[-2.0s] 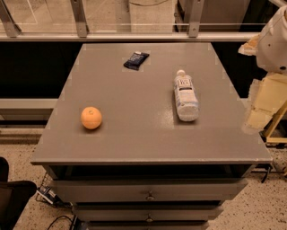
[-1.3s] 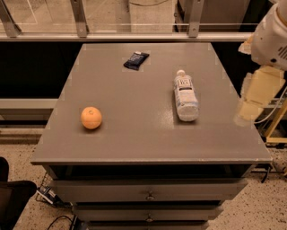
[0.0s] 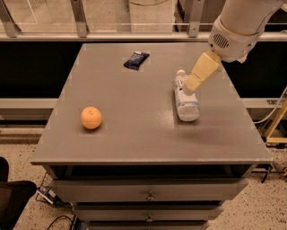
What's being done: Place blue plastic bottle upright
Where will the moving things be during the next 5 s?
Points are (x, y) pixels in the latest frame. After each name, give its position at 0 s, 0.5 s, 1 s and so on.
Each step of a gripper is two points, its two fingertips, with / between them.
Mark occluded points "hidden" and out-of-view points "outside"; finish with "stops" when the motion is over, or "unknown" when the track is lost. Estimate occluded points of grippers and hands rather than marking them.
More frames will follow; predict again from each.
robot gripper with yellow fingers: (186, 92)/(241, 62) (178, 87)/(245, 68) (175, 85)/(246, 71) (171, 85)/(243, 72) (165, 84)/(235, 72) (162, 83)/(230, 73) (161, 80)/(227, 76) (160, 82)/(225, 79) (157, 86)/(222, 84) (158, 92)/(218, 89) (160, 97)/(212, 93)

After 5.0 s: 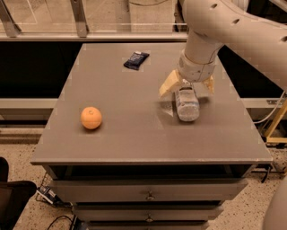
clear plastic bottle with white cap: (186, 96) (188, 95) (189, 95) (188, 95) (189, 92) (190, 90) (202, 66) (211, 47) (213, 40) (208, 44) (209, 52)
robot gripper with yellow fingers: (160, 97)/(212, 93) (169, 103)/(204, 98) (173, 102)/(202, 95) (175, 102)/(201, 93) (175, 99)/(202, 90) (176, 97)/(204, 87) (184, 72)/(214, 63) (193, 51)/(212, 39) (196, 42)/(206, 31) (193, 49)/(204, 39) (195, 58)/(205, 47)

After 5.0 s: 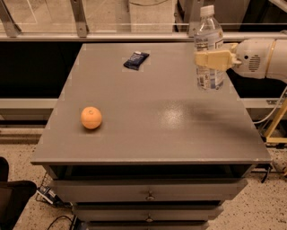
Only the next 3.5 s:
clear plastic bottle with white cap: (209, 52) (208, 63) (206, 70) (202, 74) (200, 77) (199, 77) (199, 77) (196, 78)
robot gripper with yellow fingers: (195, 58)/(205, 47) (194, 71)/(204, 59) (193, 78)/(204, 65) (189, 82)/(200, 69) (187, 86)/(199, 71) (187, 86)/(198, 71) (186, 86)/(198, 71) (182, 88)/(194, 72)

